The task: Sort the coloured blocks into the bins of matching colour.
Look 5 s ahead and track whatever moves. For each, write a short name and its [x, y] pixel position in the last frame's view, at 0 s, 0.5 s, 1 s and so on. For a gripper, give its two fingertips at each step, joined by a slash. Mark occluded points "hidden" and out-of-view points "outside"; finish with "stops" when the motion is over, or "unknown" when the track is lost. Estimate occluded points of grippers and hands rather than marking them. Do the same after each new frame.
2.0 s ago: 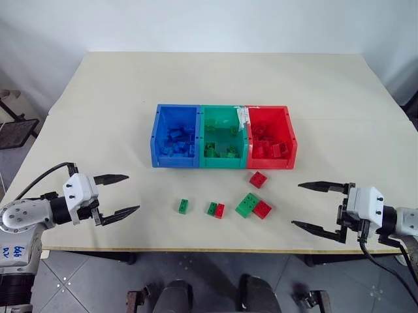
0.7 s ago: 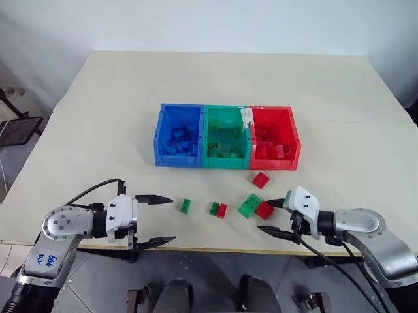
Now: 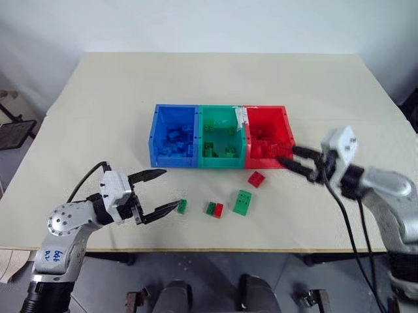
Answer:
square red block: [284, 152] [272, 128] [270, 132] [270, 132] [270, 131] [267, 130] stops
square red block: [256, 179] [258, 179] [258, 179] [258, 179] [259, 181] [260, 153] [260, 123] [256, 127] stops
left gripper: [167, 171]/[182, 200] [155, 168]/[172, 194] [178, 181]/[184, 214] [172, 183]/[179, 215] [168, 182]/[177, 214] [165, 173]/[179, 203] [165, 166]/[180, 195] [176, 181]/[183, 213] [178, 187]/[182, 221] [168, 192]/[174, 226] [167, 189]/[175, 222]
right gripper: [290, 149]/[276, 158] [285, 111]/[264, 130] [322, 181]/[308, 206] [281, 179]/[266, 200] [265, 176]/[255, 190] [261, 145]/[249, 156] [275, 113]/[258, 129] [307, 165]/[293, 191] [283, 190]/[277, 220] [240, 190]/[235, 214] [238, 186]/[235, 201]

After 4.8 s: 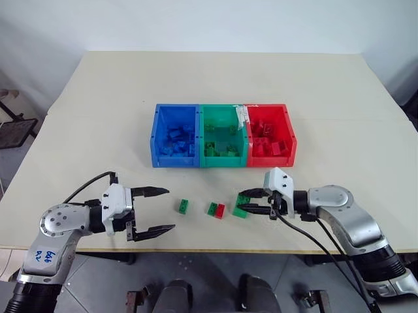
large green block: [242, 205] [240, 207] [240, 206] [239, 205] [240, 206] [239, 205] [238, 205] [223, 142] [219, 133] [216, 133] [214, 133]
left gripper: [170, 191]/[176, 225] [164, 187]/[174, 218] [173, 192]/[181, 226] [167, 185]/[177, 219] [161, 187]/[173, 219] [167, 189]/[178, 222] [176, 190]/[184, 224] [149, 175]/[165, 203] [153, 175]/[168, 204] [170, 188]/[177, 221] [168, 196]/[173, 231]
right gripper: [238, 193]/[236, 206] [237, 175]/[233, 192] [239, 188]/[234, 210] [234, 171]/[228, 191] [234, 175]/[229, 200] [236, 184]/[230, 210] [237, 192]/[232, 216] [225, 128]/[212, 151] [248, 151]/[240, 180] [252, 181]/[248, 212] [236, 195]/[233, 218]

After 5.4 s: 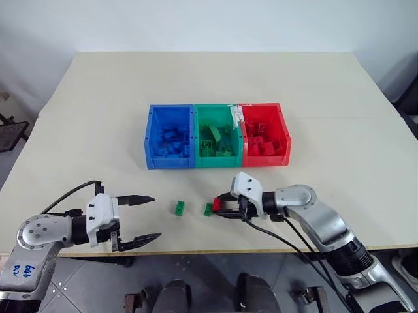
square red block: [261, 128] hidden hidden [261, 127] [266, 128] [266, 128] [270, 129] [272, 129] [269, 128] stops
square red block: [251, 128] [250, 128] [249, 128] [251, 127] [254, 128] [254, 128] [259, 129] [260, 129] [257, 128] stops
large green block: [214, 133] [213, 133] [212, 132] [214, 132] [218, 132] [217, 132] [221, 133] [223, 133] [220, 132] stops
small red block: [217, 205] [237, 165] [260, 127] [266, 136] [270, 136] [270, 136] [274, 137] [275, 137] [272, 136] stops
small green block: [208, 209] [207, 209] [206, 209] [207, 209] [209, 209] [209, 208] [218, 169] [225, 141] [225, 144] stops
left gripper: [155, 199]/[162, 233] [155, 181]/[168, 211] [149, 163]/[168, 190] [135, 171]/[149, 200] [186, 197]/[187, 230] [209, 198]/[209, 223] [220, 161]/[225, 179] [225, 126]/[237, 144] [192, 140]/[207, 165] [146, 185]/[153, 215] [166, 196]/[168, 225]
right gripper: [216, 198]/[212, 212] [239, 155]/[230, 168] [264, 118]/[250, 134] [271, 151]/[262, 182] [293, 201]/[290, 236] [298, 207]/[292, 244] [308, 186]/[291, 217] [315, 166]/[291, 192] [295, 170]/[277, 198] [261, 186]/[257, 222] [268, 195]/[263, 229]

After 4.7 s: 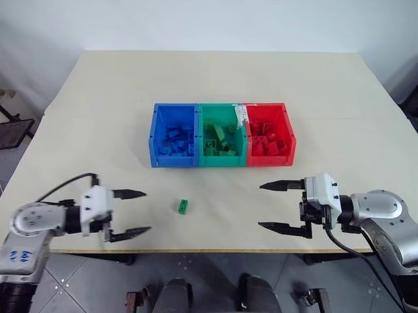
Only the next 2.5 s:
small green block: [184, 207] [182, 207] [187, 204] [188, 203] [186, 203] [221, 131]
left gripper: [147, 194]/[151, 228] [178, 197]/[180, 223] [184, 204]/[184, 213] [189, 194]/[193, 219] [195, 198]/[197, 211] [223, 123]/[234, 134]
right gripper: [259, 187]/[257, 223] [273, 201]/[267, 233] [274, 202]/[265, 234] [272, 201]/[265, 232] [272, 202]/[264, 234] [314, 164]/[286, 185]

